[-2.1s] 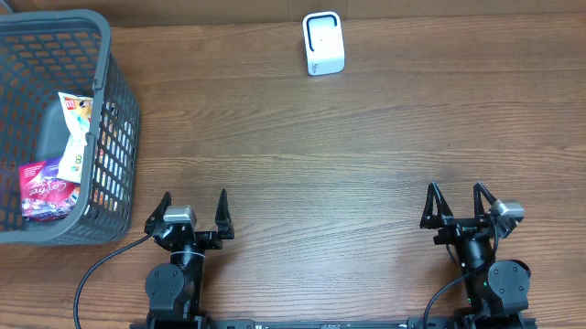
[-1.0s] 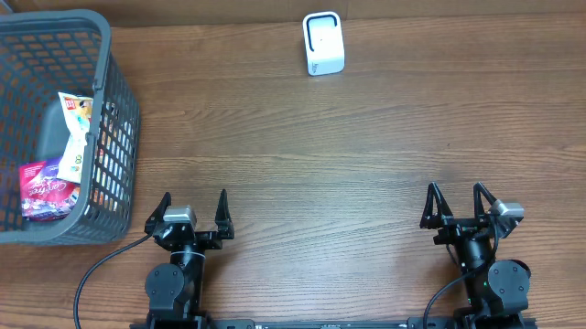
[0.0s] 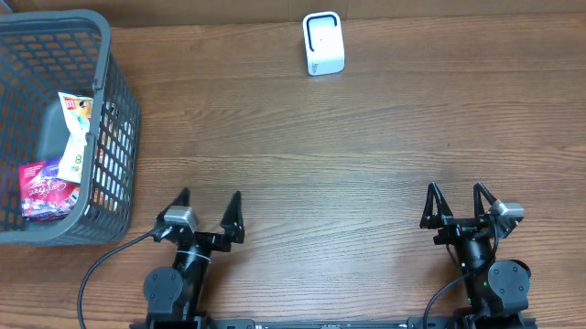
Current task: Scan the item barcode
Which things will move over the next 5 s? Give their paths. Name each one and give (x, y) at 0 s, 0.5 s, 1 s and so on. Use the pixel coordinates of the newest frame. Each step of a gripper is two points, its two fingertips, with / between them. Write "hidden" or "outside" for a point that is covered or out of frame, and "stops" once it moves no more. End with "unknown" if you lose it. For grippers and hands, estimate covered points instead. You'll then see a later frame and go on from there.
yellow snack bag: (80, 137) (80, 137) (80, 137) (80, 137) (80, 137) (79, 136) (79, 135) (78, 134) (60, 114) stops
white tube with gold cap: hidden hidden hidden hidden hidden hidden hidden hidden (112, 157) (110, 154) (107, 146)
robot's left gripper: (190, 188)/(235, 192) (183, 176)/(237, 196) (143, 111)/(210, 131) outside/(29, 44) outside (26, 146)/(67, 116) (73, 152)/(106, 133) (83, 144)/(84, 143) (14, 69)/(14, 69) (14, 124)/(57, 92) (44, 138)/(80, 110)

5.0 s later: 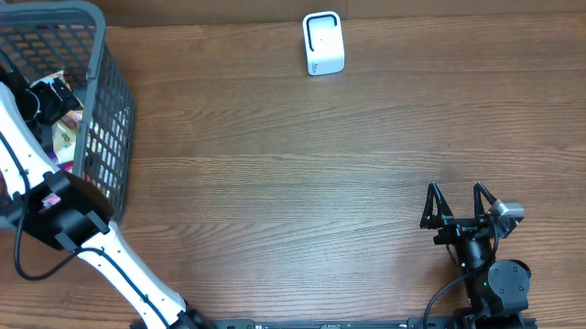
yellow snack bag: (60, 115) (56, 109) (55, 107) (56, 107) (55, 107) (53, 111) (27, 73) (195, 53) (279, 100) (306, 138) (296, 164)
robot's left gripper: (44, 138)/(80, 110) (51, 147)/(86, 119) (18, 138)/(56, 107) (40, 137)/(74, 108) (68, 131)/(69, 130) (68, 136)/(68, 136) (9, 79)/(10, 79) (190, 65)/(190, 65) (298, 125)/(298, 125) (295, 151)/(300, 151) (284, 172)/(308, 172)

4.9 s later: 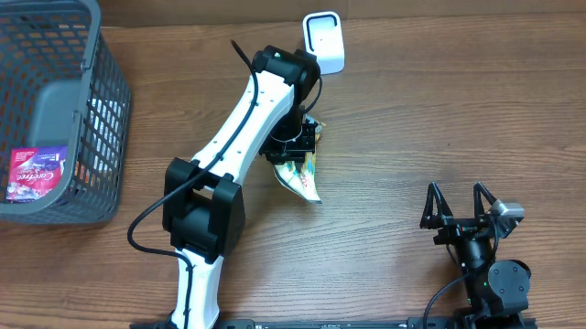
yellow snack bag: (300, 158) (280, 188) stops
small orange packet: (82, 172) (82, 172) (82, 172) (82, 172) (82, 172) (81, 171) (65, 151) (87, 95) (185, 78) (270, 136) (318, 168)
robot's left gripper: (288, 170)/(300, 170) (267, 134)/(302, 133) outside/(35, 82) outside/(28, 125) (47, 172)/(79, 143) (67, 176)/(85, 161) (72, 167)/(72, 167) (26, 81)/(26, 81) (233, 69)/(233, 69) (321, 140)/(321, 140) (293, 142)/(314, 142)

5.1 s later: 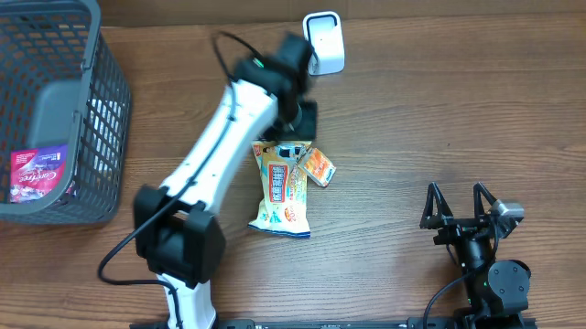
white tube with gold cap: (103, 139) (103, 139) (103, 139) (103, 139) (102, 139) (101, 139) (78, 113) (47, 79) (167, 85) (322, 110) (357, 163)
robot's left gripper: (287, 129)/(308, 129) (105, 57)/(142, 36) outside/(5, 104) (49, 141)/(68, 120) (89, 139)/(108, 125) (95, 149)/(114, 136) (106, 153)/(107, 152) (47, 88)/(48, 88) (156, 26)/(156, 26) (329, 119)/(329, 119) (347, 156)/(356, 157)

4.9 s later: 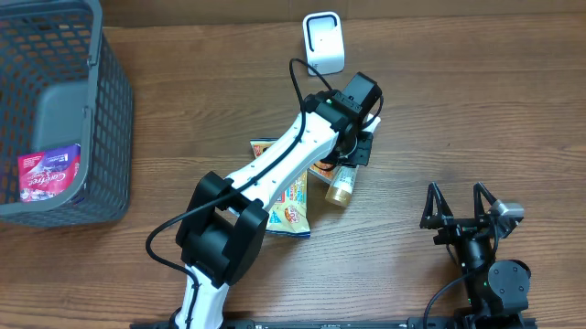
white tube with gold cap: (353, 161) (387, 175) stops
robot's left gripper: (351, 156)/(353, 156) (347, 138)/(361, 139) (195, 52)/(221, 44) outside/(17, 87) (20, 157)/(48, 120) (51, 182)/(79, 153) (67, 173)/(68, 172) (50, 148)/(50, 148) outside/(21, 79) (51, 168)/(85, 137) (64, 179)/(88, 161)

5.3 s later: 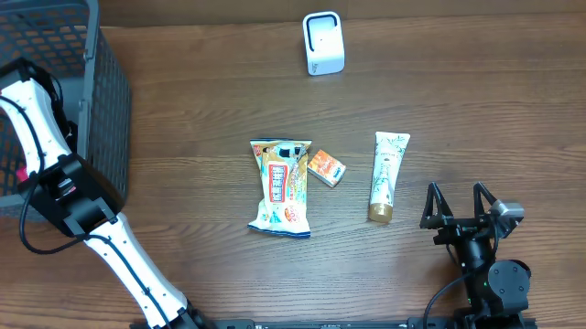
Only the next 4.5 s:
pink and purple Carefree pack: (49, 167) (33, 127) (179, 121) (340, 140) (361, 163) stops
robot's left gripper: (72, 173)/(72, 173) (31, 119)/(32, 119) (133, 42)/(133, 42) (357, 135)/(357, 135) (335, 128)/(375, 132) (215, 52)/(271, 40) (67, 78)/(120, 44) (69, 105)/(121, 74) stops

